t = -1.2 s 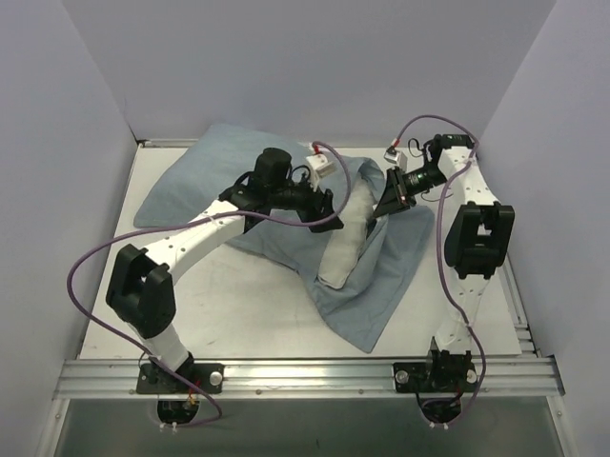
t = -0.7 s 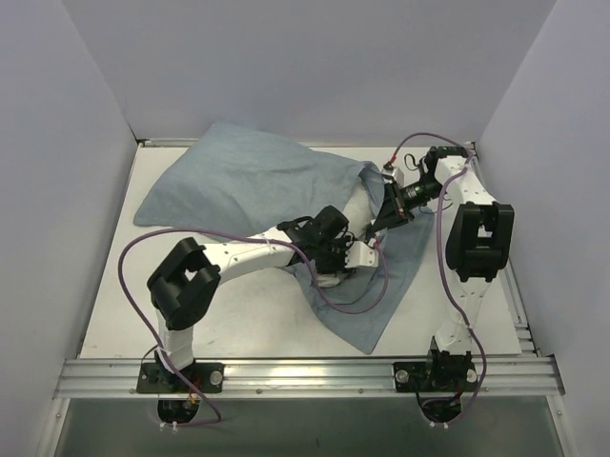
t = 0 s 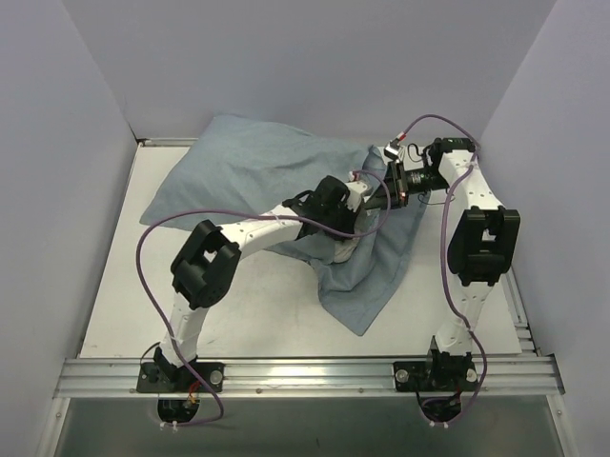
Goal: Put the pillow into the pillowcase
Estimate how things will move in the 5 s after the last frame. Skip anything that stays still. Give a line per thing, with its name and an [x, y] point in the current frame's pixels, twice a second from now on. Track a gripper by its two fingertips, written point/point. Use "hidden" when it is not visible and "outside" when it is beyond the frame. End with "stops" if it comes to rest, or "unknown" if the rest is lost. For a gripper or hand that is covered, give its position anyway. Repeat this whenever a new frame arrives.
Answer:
robot's left gripper: [352, 235]/[352, 235] [339, 231]/[339, 231] [348, 227]/[348, 227] [349, 225]/[349, 225] [348, 227]/[348, 227] [347, 226]/[347, 226] [354, 215]/[354, 215] [355, 220]/[360, 220] [330, 183]/[344, 194] [327, 184]/[341, 193] [333, 186]/[333, 186]
robot's right gripper: [364, 207]/[364, 208] [379, 203]/[380, 210] [394, 224]/[406, 228] [362, 225]/[382, 230] [359, 225]/[378, 230] [354, 228]/[356, 229] [363, 225]/[364, 226] [369, 204]/[369, 205] [356, 207]/[357, 208] [365, 195]/[367, 196] [358, 193]/[360, 194]

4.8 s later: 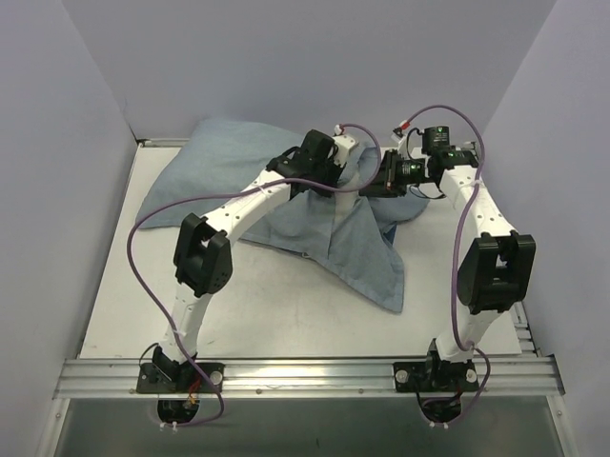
blue fish-print pillowcase: [288, 200] [290, 199] [296, 204] [300, 207] [302, 206] [302, 206] [301, 191] [298, 211] [295, 245] [294, 254] [296, 244]
robot's left gripper: [333, 188]/[334, 189] [349, 174]/[349, 174] [332, 185]/[343, 191] [176, 192]/[203, 201] [153, 254]/[177, 264] [160, 248]/[178, 255] [167, 211]/[167, 211] [111, 145]/[111, 145] [140, 135]/[163, 135] [145, 178]/[175, 183] [200, 253]/[222, 261]
robot's right gripper: [360, 193]/[361, 194] [352, 188]/[353, 189] [345, 181]/[354, 189] [418, 215]/[440, 216] [421, 281]/[452, 273] [418, 262]/[431, 258] [436, 216]/[439, 215] [502, 160]/[506, 160] [443, 143]/[475, 145] [407, 199]/[439, 191] [367, 268]/[391, 263]

